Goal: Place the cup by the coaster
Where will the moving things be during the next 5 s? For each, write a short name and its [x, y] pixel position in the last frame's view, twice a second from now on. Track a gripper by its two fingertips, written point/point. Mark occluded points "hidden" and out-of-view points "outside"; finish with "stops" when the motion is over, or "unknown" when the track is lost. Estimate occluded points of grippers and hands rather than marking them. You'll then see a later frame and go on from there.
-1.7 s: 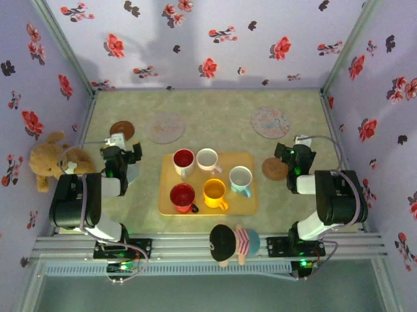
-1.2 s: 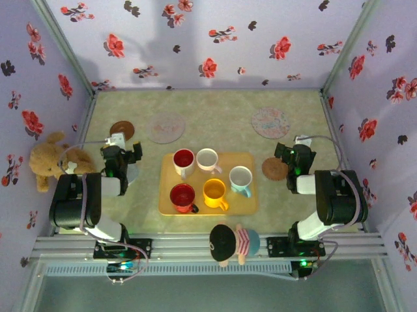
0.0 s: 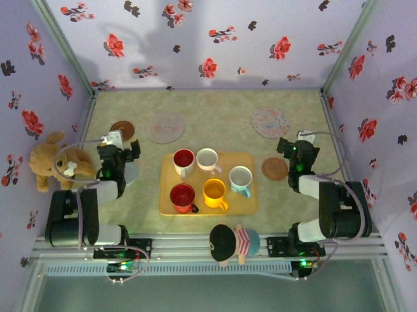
robot's left gripper: [109, 143]/[132, 140] [96, 123]/[122, 119] [110, 110]/[136, 108] [143, 111]/[167, 110] [165, 116]/[184, 115] [173, 126]/[189, 126] [173, 131]/[188, 131] [173, 130]/[184, 130] [176, 130]/[176, 130] [175, 128]/[189, 129] [170, 127]/[187, 128]
robot's right gripper: [286, 139]/[309, 145] [292, 126]/[316, 133] [280, 120]/[304, 125] [263, 121]/[284, 124] [251, 122]/[271, 125] [246, 126]/[266, 130] [245, 127]/[266, 130] [245, 126]/[266, 130] [245, 127]/[266, 130] [245, 128]/[266, 131] [243, 130]/[264, 133]

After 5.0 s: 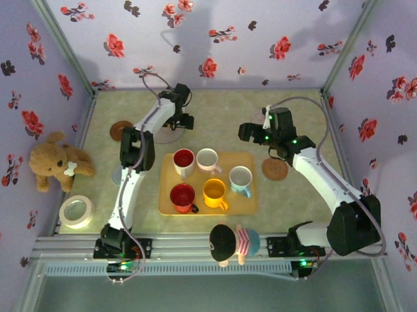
pale pink round coaster: [166, 127] [164, 128] [163, 128] [169, 129] [179, 130] [189, 131] [196, 131] [202, 131] [205, 130] stops
robot's left gripper: [170, 127]/[187, 128] [171, 127]/[181, 128] [173, 127]/[173, 127] [178, 128]/[179, 128] [195, 130]/[195, 130] [204, 128]/[204, 128] [210, 126]/[213, 126] [205, 126]/[220, 123] [193, 111]/[211, 108] [163, 108]/[185, 105] [140, 127]/[162, 122]
robot's right gripper: [243, 130]/[264, 133] [239, 132]/[260, 134] [238, 131]/[260, 133] [239, 131]/[260, 133] [241, 132]/[262, 134] [241, 133]/[263, 135] [240, 134]/[262, 136] [239, 134]/[261, 136] [234, 131]/[255, 133] [224, 133]/[241, 133] [217, 135]/[232, 135]

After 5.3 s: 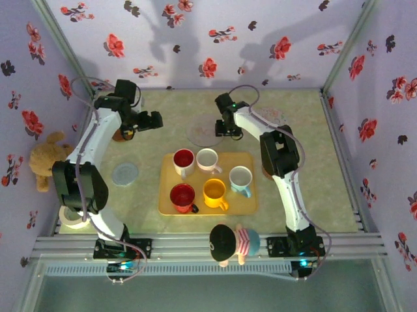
robot's left gripper: [135, 131]/[158, 125] [135, 131]/[157, 125] [134, 132]/[156, 126] [134, 132]/[156, 126] [134, 132]/[156, 127] [134, 133]/[157, 128] [133, 133]/[156, 128] [112, 127]/[137, 119] [115, 155]/[132, 148] [120, 169]/[130, 164] [128, 168]/[129, 167]
robot's right gripper: [220, 135]/[230, 135] [221, 134]/[227, 134] [222, 133]/[223, 133] [224, 133]/[224, 133] [225, 132]/[225, 132] [226, 132]/[227, 132] [224, 131]/[236, 130] [224, 114]/[246, 112] [213, 136]/[234, 132] [200, 148]/[220, 141] [193, 161]/[210, 151]

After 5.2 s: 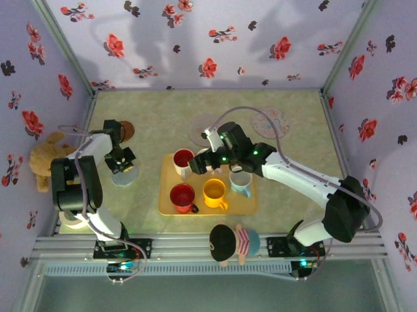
small blue-grey coaster: [125, 174] [125, 174] [128, 170] [139, 158] [156, 141] [167, 133] [170, 131] stops
robot's left gripper: [128, 168]/[128, 168] [124, 171]/[124, 171] [125, 170]/[125, 170] [140, 153]/[140, 153] [156, 139]/[156, 139] [170, 130]/[170, 130] [171, 128]/[171, 128] [170, 120]/[175, 119] [153, 99]/[153, 99] [126, 116]/[126, 116] [117, 130]/[117, 130]
robot's right gripper: [191, 163]/[208, 152] [190, 164]/[207, 153] [189, 163]/[207, 151] [191, 157]/[209, 147] [193, 155]/[212, 145] [195, 154]/[214, 144] [196, 154]/[216, 144] [196, 154]/[216, 144] [195, 152]/[214, 142] [188, 150]/[206, 141] [186, 148]/[204, 138]

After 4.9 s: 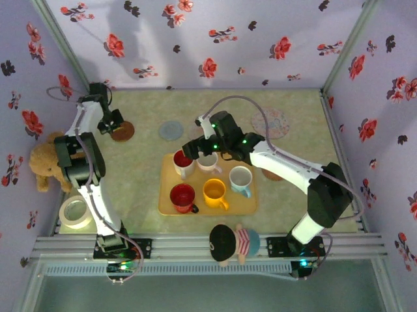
dark brown wooden coaster: [122, 131] [126, 132] [129, 133] [134, 134] [141, 135] stops
robot's left gripper: [116, 128]/[116, 128] [118, 130]/[118, 130] [124, 131]/[124, 131] [135, 135]/[135, 135] [142, 136]/[142, 136] [143, 136]/[143, 136] [142, 122]/[144, 121] [147, 99]/[160, 98] [158, 113]/[178, 119] [163, 126]/[181, 135] [162, 122]/[180, 133]
robot's right gripper: [186, 148]/[204, 138] [185, 148]/[204, 139] [185, 147]/[203, 137] [187, 147]/[206, 138] [189, 149]/[208, 139] [189, 148]/[208, 139] [193, 145]/[213, 135] [221, 128]/[244, 123] [240, 127]/[261, 125] [248, 126]/[266, 126] [249, 124]/[264, 125]

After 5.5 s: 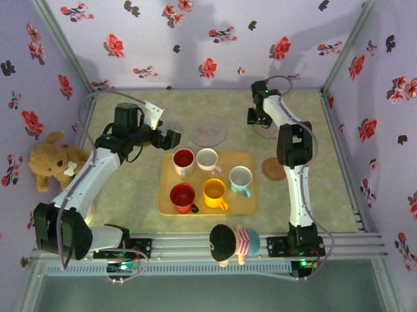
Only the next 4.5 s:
floral patterned round coaster: [270, 123] [272, 123] [268, 126] [260, 131] [258, 132] [254, 133] [250, 133] stops
robot's right gripper: [252, 124]/[262, 125] [257, 125]/[260, 125] [255, 127]/[255, 127] [244, 134]/[245, 134] [243, 134]/[243, 134] [239, 134]/[240, 134] [233, 134]/[241, 134] [231, 132]/[246, 133] [247, 130]/[266, 132] [259, 138]/[277, 140]

